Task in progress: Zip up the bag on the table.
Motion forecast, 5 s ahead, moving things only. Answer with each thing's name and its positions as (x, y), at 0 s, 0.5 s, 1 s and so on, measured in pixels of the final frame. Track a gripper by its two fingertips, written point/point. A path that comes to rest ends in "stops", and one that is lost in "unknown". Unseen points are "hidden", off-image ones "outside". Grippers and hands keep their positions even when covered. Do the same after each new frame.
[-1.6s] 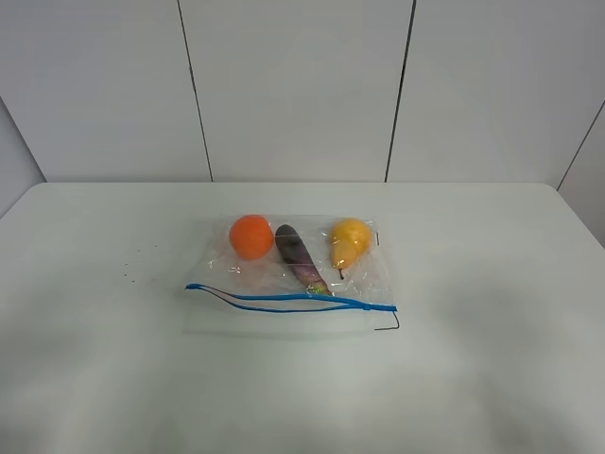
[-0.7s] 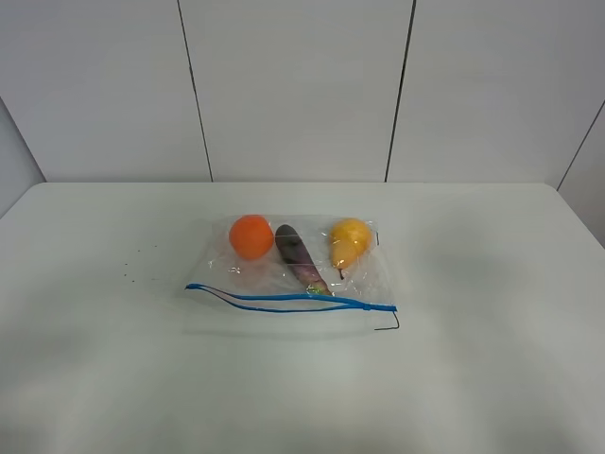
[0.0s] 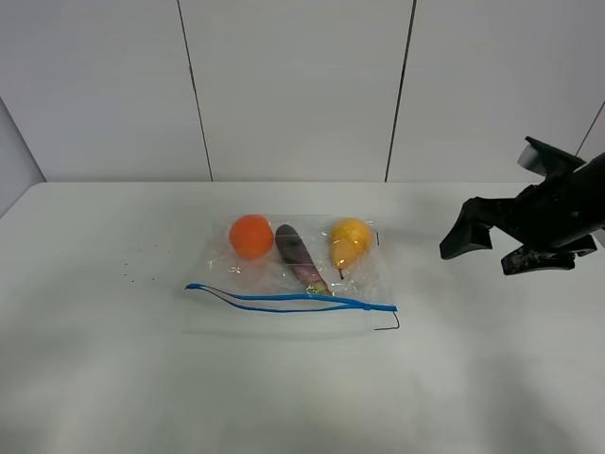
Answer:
right gripper: (441, 256)/(504, 272) (423, 270)/(472, 294) (406, 283)/(440, 316) (391, 284)/(425, 316) (377, 285)/(410, 316) (372, 287)/(393, 307) (375, 288)/(389, 302) (371, 291)/(383, 304) (372, 295)/(382, 304) (373, 296)/(382, 305) (368, 297)/(381, 309)

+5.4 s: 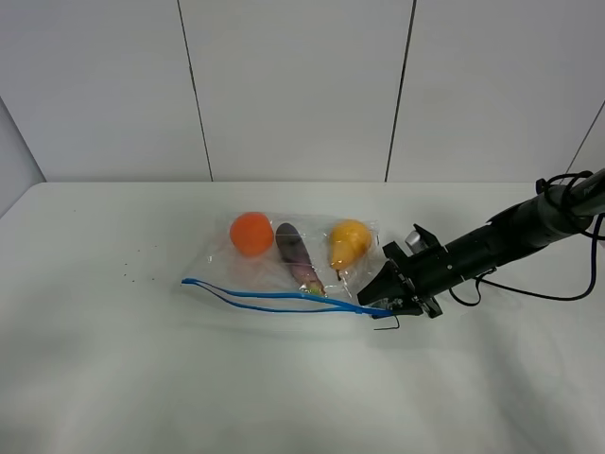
clear zip bag with blue zipper and toy produce: (290, 264) (290, 263) (290, 263) (289, 259) (289, 239) (294, 222) stops
left gripper: outside outside outside outside outside outside outside outside (32, 101)/(11, 136) (112, 106)/(102, 158) (265, 145)/(253, 209)
right gripper: (359, 302)/(372, 314) (360, 301)/(368, 308) (361, 300)/(364, 304) (357, 289)/(360, 295) (357, 256)/(359, 262) (355, 224)/(357, 229) (355, 220)/(357, 226) stops

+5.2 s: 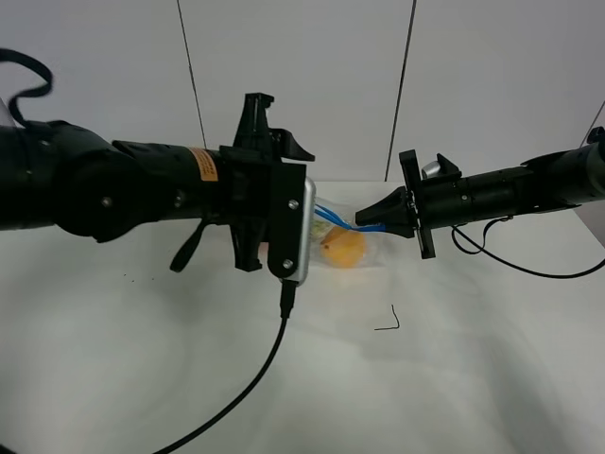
left gripper: (315, 158)/(302, 225) (355, 184)/(343, 242) (357, 192)/(348, 246) (360, 197)/(352, 246) (361, 203)/(354, 244) (362, 211)/(356, 239) (361, 218)/(358, 233) (360, 221)/(358, 228) (359, 221)/(357, 228) stops

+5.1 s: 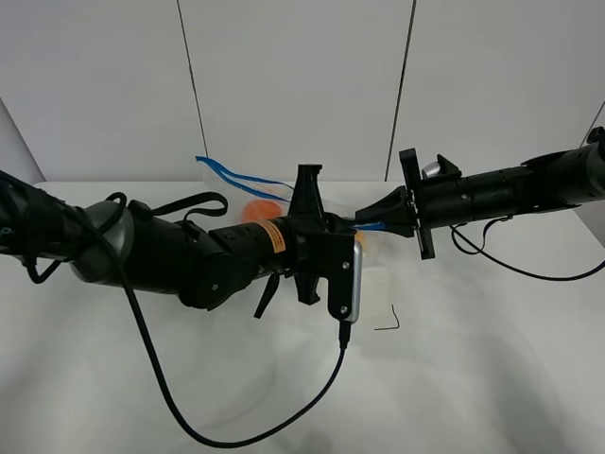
left gripper: (354, 222)/(353, 228) (323, 202)/(321, 209) (291, 190)/(290, 197) (259, 178)/(258, 186) (230, 170)/(230, 177) (208, 164)/(209, 171) (200, 159)/(203, 173) (194, 156)/(200, 178) (177, 158)/(190, 184) (148, 165)/(161, 189) (144, 196)/(160, 213)

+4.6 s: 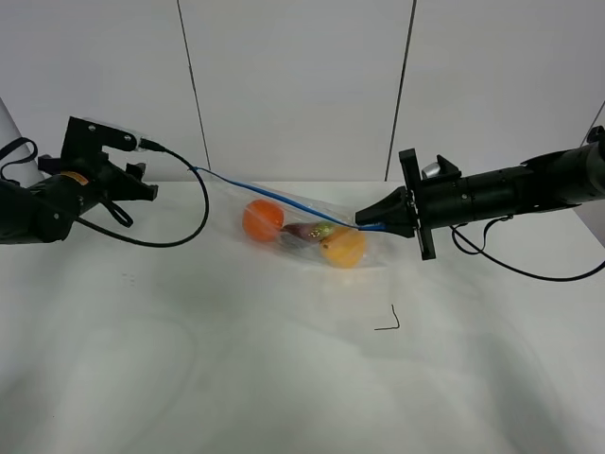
clear zip bag with blue zipper and toy produce: (294, 222) (294, 222) (294, 222) (294, 222) (294, 222) (294, 222) (294, 222) (294, 222) (294, 222) (291, 227) (285, 244)
left gripper: (145, 166)/(157, 190) (144, 200)/(161, 216) (113, 210)/(154, 212) (69, 234)/(119, 236) (25, 257)/(85, 260) (0, 270)/(65, 273) outside outside outside outside outside
right gripper: (355, 217)/(357, 222) (355, 217)/(357, 222) (355, 217)/(357, 222) (355, 217)/(357, 222) (355, 217)/(357, 222) (355, 217)/(357, 222) (355, 217)/(357, 222) (355, 217)/(357, 222) (355, 217)/(357, 222) (352, 211)/(363, 239) (371, 207)/(401, 250)

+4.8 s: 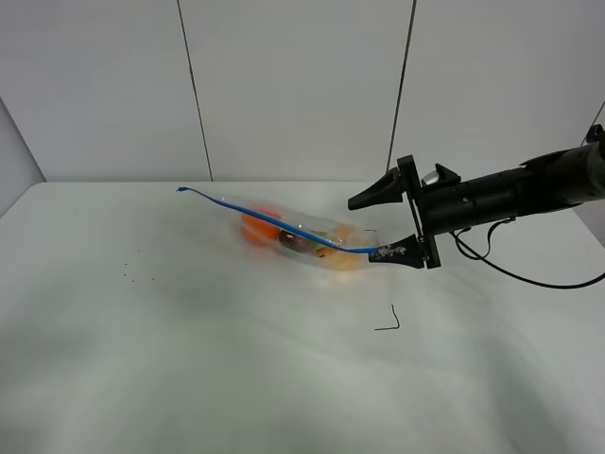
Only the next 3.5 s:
clear zip bag with blue zipper and toy produce: (287, 233) (283, 256) (278, 278) (276, 289) stops
right gripper: (349, 205)/(370, 258) (396, 209)/(434, 240) (443, 213)/(498, 222) (472, 205)/(538, 205) (524, 255)/(582, 258) outside outside outside

